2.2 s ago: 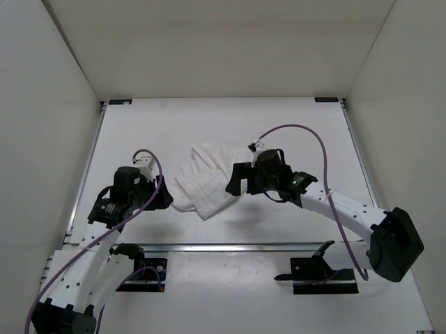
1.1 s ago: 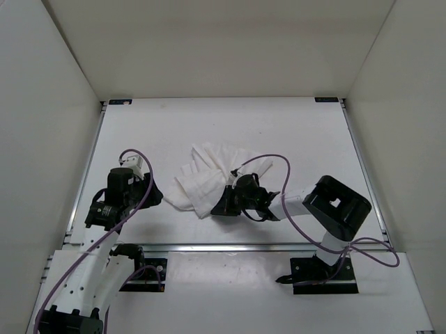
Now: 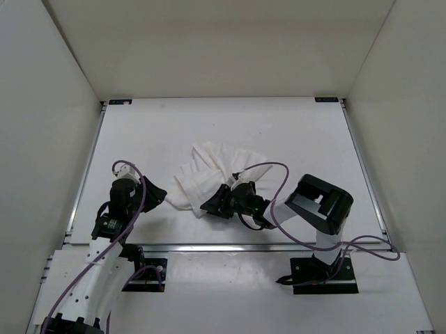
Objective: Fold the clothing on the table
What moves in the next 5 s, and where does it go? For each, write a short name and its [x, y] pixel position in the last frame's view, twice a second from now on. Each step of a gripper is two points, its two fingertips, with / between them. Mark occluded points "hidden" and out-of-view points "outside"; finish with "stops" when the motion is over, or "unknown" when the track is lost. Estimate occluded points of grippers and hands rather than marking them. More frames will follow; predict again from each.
white pleated skirt: [215, 176] [225, 177] [229, 176] [229, 172] [232, 150] [219, 128] [207, 96] [212, 155] [212, 155] [213, 155] [215, 158]
robot's left gripper: [157, 196]/[165, 192] [162, 211]/[171, 205] [171, 208]/[177, 201] [182, 197]/[182, 197] [163, 114]/[163, 114] [168, 123]/[168, 123] [166, 91]/[166, 91] [170, 193]/[181, 190] [168, 206]/[179, 201] [177, 200]/[186, 196] [182, 181]/[182, 181]
robot's right gripper: [202, 207]/[206, 210] [227, 207]/[227, 207] [230, 208]/[230, 208] [231, 205]/[231, 205] [274, 141]/[274, 141] [260, 140]/[260, 140] [251, 102]/[251, 102] [258, 183]/[272, 189] [256, 185]/[268, 189] [258, 186]/[258, 186] [264, 174]/[264, 174]

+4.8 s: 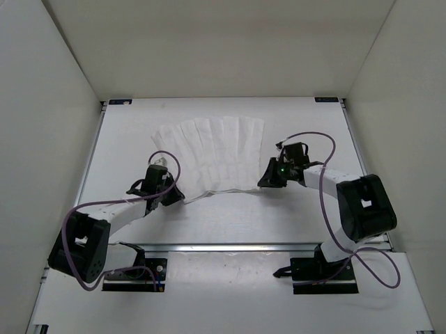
white pleated skirt: [214, 156] [218, 163] [223, 170] [226, 175] [223, 161] [223, 161] [225, 161] [229, 161] [229, 161] [233, 161] [236, 162]
robot's left gripper: [182, 196]/[182, 196] [180, 185]/[180, 185] [181, 197]/[181, 197] [181, 170]/[181, 170] [167, 155]/[176, 146] [176, 187]/[187, 180] [185, 182]/[185, 181] [181, 181]/[192, 175] [176, 184]/[188, 177] [178, 186]/[190, 179] [208, 186]/[208, 186]
robot's right gripper: [259, 184]/[259, 184] [273, 184]/[273, 184] [282, 212]/[282, 212] [273, 172]/[273, 172] [269, 139]/[282, 147] [265, 152]/[277, 154] [263, 156]/[263, 156] [265, 154]/[280, 160] [270, 169]/[285, 177] [274, 171]/[274, 171] [293, 167]/[293, 167]

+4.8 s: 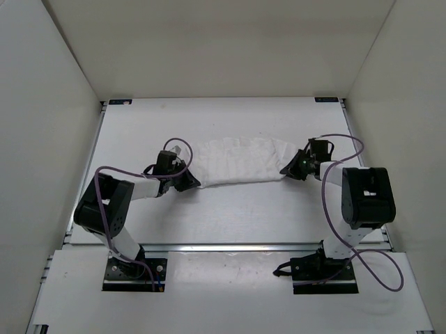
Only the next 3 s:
white pleated skirt: [239, 161] [231, 165] [225, 168] [222, 170] stops
robot's left gripper: [199, 183]/[199, 183] [210, 185]/[210, 185] [208, 185]/[208, 185] [201, 187]/[209, 183] [188, 190]/[197, 183] [171, 189]/[181, 181] [166, 193]/[183, 185]
robot's right gripper: [282, 172]/[282, 172] [274, 144]/[275, 144] [216, 170]/[216, 169] [203, 178]/[208, 177] [211, 156]/[222, 153] [205, 186]/[210, 185] [217, 171]/[236, 162]

